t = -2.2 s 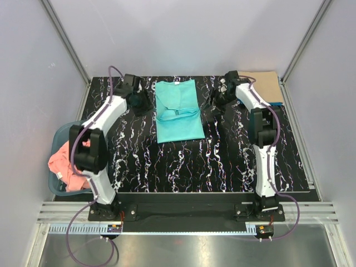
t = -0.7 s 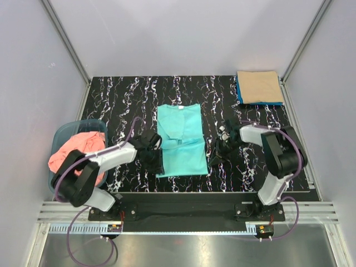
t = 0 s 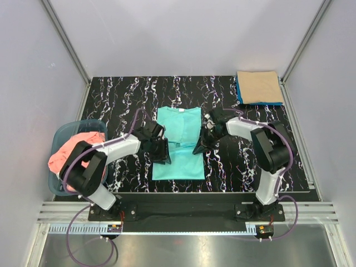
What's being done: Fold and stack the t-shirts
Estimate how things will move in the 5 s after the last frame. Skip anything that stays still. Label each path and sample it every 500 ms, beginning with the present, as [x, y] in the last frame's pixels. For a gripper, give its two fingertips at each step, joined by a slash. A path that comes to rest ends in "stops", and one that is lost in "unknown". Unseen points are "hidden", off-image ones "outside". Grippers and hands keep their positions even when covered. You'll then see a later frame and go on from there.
robot's left gripper: [165, 162]/[170, 162] [162, 140]/[167, 140] [159, 136]/[163, 136] [155, 146]/[157, 145] [155, 146]/[157, 146] [167, 145]/[169, 144] [161, 169]/[163, 169] [161, 173]/[162, 172] [163, 173]/[164, 172] [159, 177]/[161, 177] [162, 148]/[165, 148]
robot's right gripper: [194, 153]/[194, 153] [193, 142]/[193, 142] [192, 139]/[193, 139] [183, 140]/[183, 141] [196, 140]/[197, 141] [185, 145]/[187, 146] [181, 169]/[181, 169] [186, 179]/[186, 179] [198, 184]/[198, 184] [208, 176]/[209, 177] [198, 146]/[199, 146]

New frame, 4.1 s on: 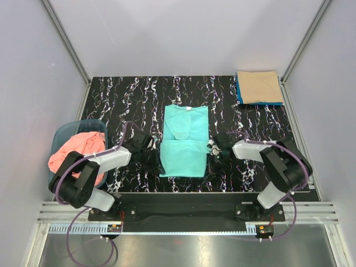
turquoise t-shirt: [184, 142] [183, 144] [183, 146] [182, 147] [182, 147] [182, 148] [178, 151] [176, 152] stops
robot's left gripper: [163, 173]/[164, 172] [155, 177]/[160, 175] [161, 143]/[163, 143] [162, 143]/[162, 143] [160, 142]/[160, 142] [163, 143]/[163, 143] [154, 150]/[158, 148] [142, 155]/[152, 151] [147, 191]/[154, 186] [154, 191]/[160, 186] [154, 191]/[159, 187]
robot's right gripper: [203, 182]/[203, 182] [206, 169]/[208, 170] [200, 144]/[200, 144] [204, 143]/[204, 143] [208, 140]/[208, 140] [205, 143]/[205, 143] [211, 142]/[211, 142] [208, 166]/[215, 169] [203, 178]/[209, 182] stops

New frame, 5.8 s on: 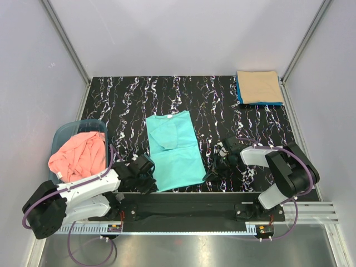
turquoise t-shirt: [175, 152] [177, 156] [178, 161] [180, 166] [178, 158] [176, 149] [175, 141] [176, 134] [175, 136] [175, 149] [176, 160]
robot's left gripper: [156, 189]/[156, 189] [155, 193]/[155, 193] [157, 204]/[157, 204] [157, 196]/[157, 196] [152, 180]/[152, 180] [151, 165]/[151, 165] [150, 146]/[150, 146] [152, 135]/[152, 135] [147, 147]/[147, 147] [143, 173]/[144, 173] [130, 174]/[140, 169]
robot's right gripper: [204, 180]/[204, 180] [209, 184]/[209, 184] [210, 198]/[210, 198] [210, 194]/[210, 194] [202, 181]/[202, 181] [198, 164]/[198, 164] [196, 150]/[196, 150] [194, 139]/[194, 139] [199, 154]/[199, 154] [195, 179]/[195, 179] [182, 185]/[191, 188]

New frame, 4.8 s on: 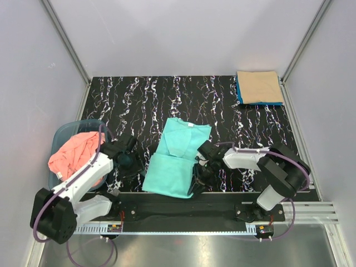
robot's left gripper: [133, 179]/[143, 174] [144, 171]/[152, 167] [157, 162]/[166, 159] [140, 161]/[151, 159] [141, 158]/[152, 156] [139, 159]/[152, 157] [141, 180]/[152, 176] [147, 191]/[157, 185] [151, 192]/[159, 186] [148, 190]/[158, 182] [147, 184]/[157, 177]
robot's right gripper: [189, 194]/[192, 195] [175, 155]/[185, 155] [192, 150]/[202, 151] [197, 161]/[207, 163] [198, 151]/[207, 153] [188, 131]/[199, 132] [199, 160]/[211, 163] [196, 185]/[207, 190] [194, 182]/[205, 188] [195, 179]/[205, 184] [194, 175]/[203, 180]

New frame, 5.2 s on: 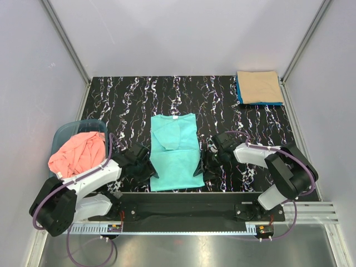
turquoise t-shirt: [175, 154] [175, 155] [176, 158] [177, 156] [176, 144] [176, 132] [176, 123] [177, 122] [179, 120] [179, 120] [187, 129]
robot's left gripper: [149, 183]/[157, 177] [155, 177]/[155, 177] [153, 188]/[153, 188] [157, 172]/[157, 172] [152, 155]/[152, 155] [154, 137]/[154, 137] [156, 127]/[156, 127] [150, 118]/[159, 110] [151, 125]/[158, 120] [160, 143]/[167, 139] [154, 150]/[161, 146]
robot's right gripper: [195, 175]/[203, 179] [198, 179]/[198, 179] [203, 187]/[203, 187] [199, 175]/[199, 175] [197, 157]/[197, 157] [197, 139]/[197, 139] [196, 130]/[196, 130] [197, 117]/[202, 124] [197, 99]/[202, 107] [191, 109]/[193, 111] [200, 122]/[202, 123]

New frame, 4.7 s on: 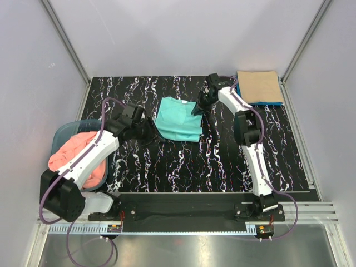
turquoise t-shirt: [179, 120] [192, 137] [195, 143] [195, 146] [195, 146] [195, 146] [195, 146] [198, 147] stops
robot's left gripper: [157, 144]/[164, 139] [152, 156]/[161, 150] [154, 151]/[167, 147] [164, 141]/[176, 140] [171, 141]/[180, 140] [176, 140]/[181, 139] [183, 137]/[183, 137] [202, 137]/[202, 137] [207, 138]/[207, 138] [212, 142]/[212, 142] [215, 142]/[215, 142]
robot's right gripper: [193, 114]/[195, 115] [204, 139]/[208, 141] [198, 143]/[209, 149] [211, 148]/[212, 148] [211, 145]/[211, 145] [211, 146]/[211, 146] stops

